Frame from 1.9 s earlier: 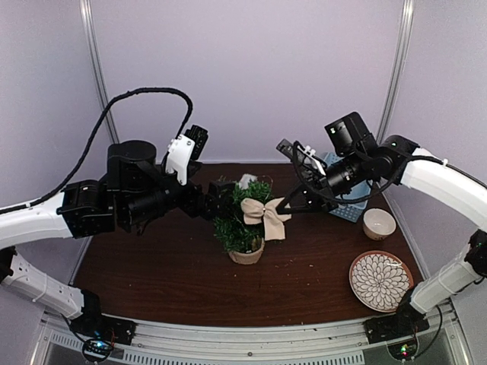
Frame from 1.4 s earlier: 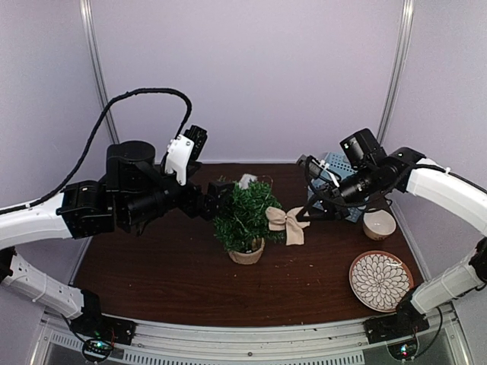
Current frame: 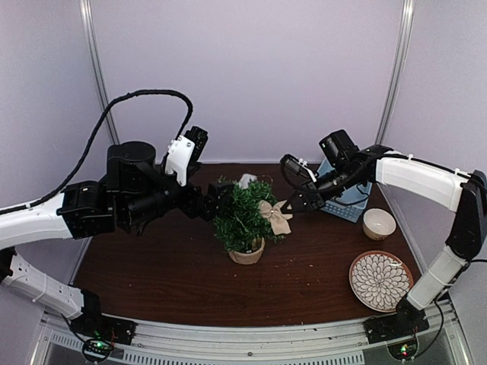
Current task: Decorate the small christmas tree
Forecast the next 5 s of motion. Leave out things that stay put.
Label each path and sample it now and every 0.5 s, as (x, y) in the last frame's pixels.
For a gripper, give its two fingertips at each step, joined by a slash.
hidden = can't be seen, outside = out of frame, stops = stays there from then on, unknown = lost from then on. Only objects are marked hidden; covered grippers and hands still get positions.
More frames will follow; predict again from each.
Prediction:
red berry sprig: hidden hidden hidden hidden hidden hidden (319, 189) (319, 189) (319, 189) (321, 188) (325, 176)
robot's right gripper: (283, 211)/(284, 210) (285, 207)/(290, 201) (294, 219)/(298, 211) (289, 228)/(291, 225) (280, 226)/(281, 223) (288, 217)/(297, 204) (327, 170)/(341, 169) (325, 179)/(335, 180) (319, 187)/(327, 188) (321, 188)/(321, 188) (333, 163)/(333, 163)

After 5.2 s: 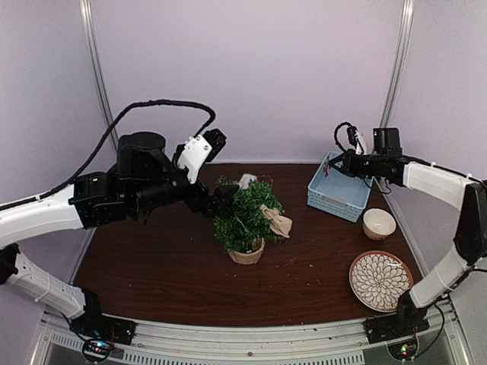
red berry sprig: (326, 168) (310, 167) (295, 194) (292, 198) (289, 202) (286, 205) (282, 206) (279, 207) (279, 207) (279, 208) (276, 210)
robot's left gripper: (211, 158)/(237, 188) (260, 187)/(259, 232) (296, 217)/(285, 236) (297, 209)/(290, 219) (295, 210)/(288, 218) (287, 209)/(278, 219) (289, 217)/(283, 224) (287, 219)/(286, 220) (291, 214)/(280, 225) (288, 216)/(282, 221) (285, 217)/(285, 218)
robot's right gripper: (329, 163)/(329, 163) (315, 161)/(315, 161) (297, 188)/(297, 188) (288, 197)/(288, 197) (287, 199)/(287, 199) (287, 201)/(287, 201) (285, 203)/(285, 203) (282, 204)/(282, 204) (282, 204)/(282, 204) (281, 205)/(281, 205) (276, 199)/(285, 206)

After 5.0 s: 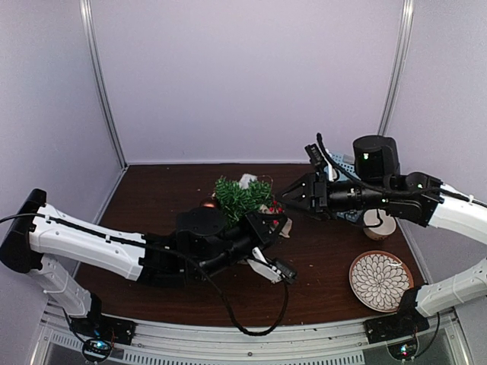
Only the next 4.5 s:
red berry sprig: (275, 210) hidden (237, 158) (250, 180) (250, 191) hidden (253, 195) stops
robot's left gripper: (284, 218)/(284, 218) (252, 166)/(252, 167) (244, 149)/(245, 150) (258, 171)/(258, 172) (256, 182)/(257, 183) (255, 186)/(260, 193) (239, 160)/(256, 183) (183, 137)/(207, 141) (150, 201)/(175, 199) (146, 218)/(172, 215)
robot's right gripper: (276, 198)/(286, 206) (312, 161)/(325, 172) (313, 162)/(329, 172) (312, 164)/(328, 174) (312, 166)/(329, 176) (313, 165)/(329, 176) (309, 163)/(325, 175) (310, 163)/(329, 169) (321, 178)/(342, 182) (318, 200)/(339, 202)

